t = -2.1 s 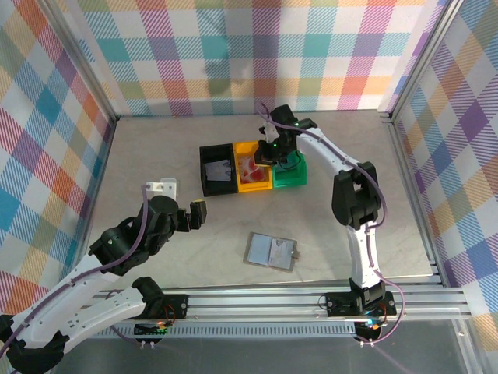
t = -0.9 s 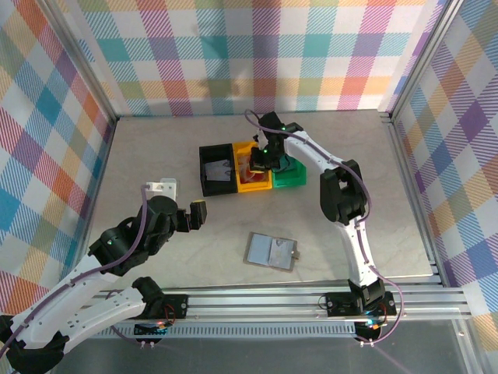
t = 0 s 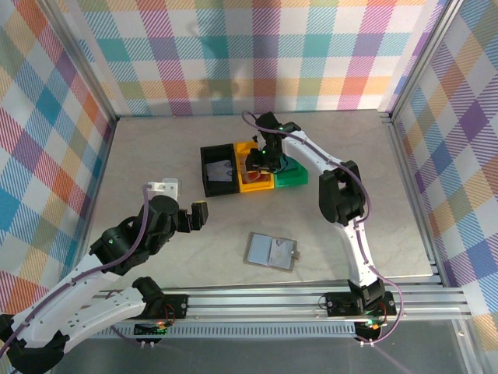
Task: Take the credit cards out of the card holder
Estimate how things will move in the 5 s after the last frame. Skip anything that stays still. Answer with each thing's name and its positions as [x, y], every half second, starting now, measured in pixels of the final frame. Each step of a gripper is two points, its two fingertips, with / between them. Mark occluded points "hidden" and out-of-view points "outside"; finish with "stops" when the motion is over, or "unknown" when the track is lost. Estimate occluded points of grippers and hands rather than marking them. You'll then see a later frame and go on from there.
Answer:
robot's left gripper: [169, 201]/[201, 203] [170, 201]/[201, 203] [171, 201]/[202, 203] [181, 205]/[211, 209] [201, 220]/[228, 221] [217, 235]/[243, 234] [233, 239]/[257, 237] [244, 241]/[266, 238] [253, 246]/[272, 244] [260, 248]/[276, 246] [266, 249]/[278, 247]
robot's right gripper: [251, 170]/[260, 171] [251, 167]/[263, 168] [249, 161]/[261, 161] [267, 187]/[278, 187] [291, 233]/[301, 235] [293, 243]/[301, 246] [293, 243]/[299, 245] [293, 246]/[298, 248] [294, 248]/[299, 250] stops

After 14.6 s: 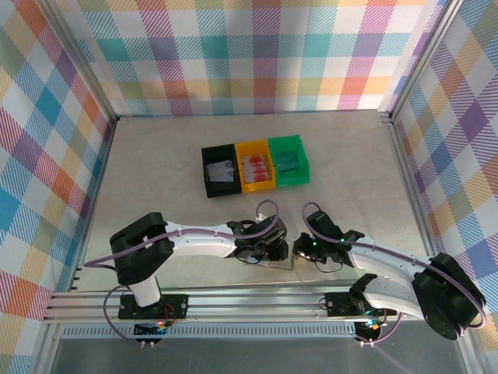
robot's left gripper: [274, 253]/[284, 253] [274, 254]/[284, 254] [273, 254]/[283, 255] [272, 255]/[282, 257] [274, 256]/[284, 258] [275, 257]/[281, 258] [275, 257]/[275, 257] stops

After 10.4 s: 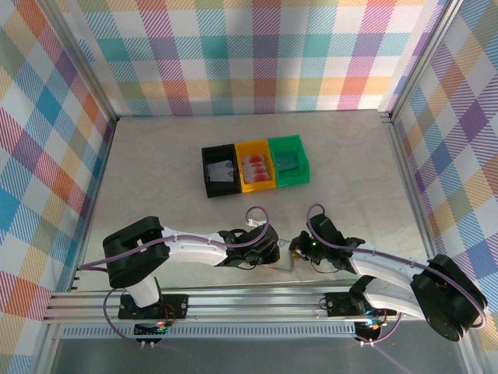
robot's left gripper: [272, 253]/[276, 253] [271, 254]/[275, 254] [272, 255]/[277, 255] [274, 255]/[274, 255] [275, 254]/[275, 254] [273, 252]/[273, 252] [271, 251]/[271, 251] [270, 251]/[270, 251] [267, 252]/[267, 252] [266, 249]/[266, 249] [261, 246]/[261, 246]
robot's right gripper: [290, 248]/[291, 248] [290, 248]/[291, 248] [290, 248]/[291, 248] [290, 248]/[291, 248] [291, 248]/[292, 248] [294, 250]/[295, 251] [296, 252]/[296, 252] [283, 254]/[284, 254] [280, 254]/[280, 254] [285, 254]/[286, 254] [289, 254]/[289, 254]

